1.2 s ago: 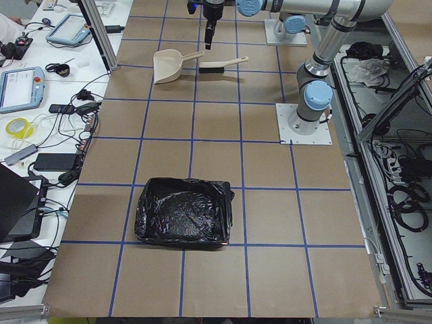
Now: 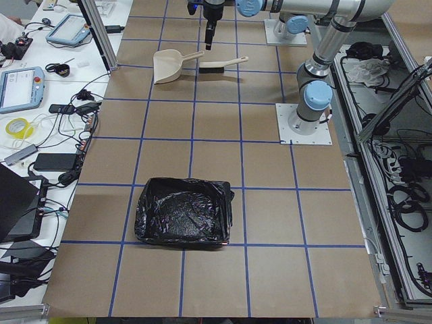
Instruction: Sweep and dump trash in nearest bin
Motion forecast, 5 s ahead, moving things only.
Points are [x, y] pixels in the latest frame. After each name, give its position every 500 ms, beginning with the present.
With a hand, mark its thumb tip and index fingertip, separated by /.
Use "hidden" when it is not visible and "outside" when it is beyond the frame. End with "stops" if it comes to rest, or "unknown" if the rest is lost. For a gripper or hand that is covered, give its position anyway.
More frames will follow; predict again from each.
human hand: [20, 23]/[22, 24] [20, 23]/[22, 24] [20, 23]/[22, 24] [20, 23]/[22, 24] [20, 23]/[22, 24] [25, 20]/[27, 23] [28, 19]/[30, 21] stops

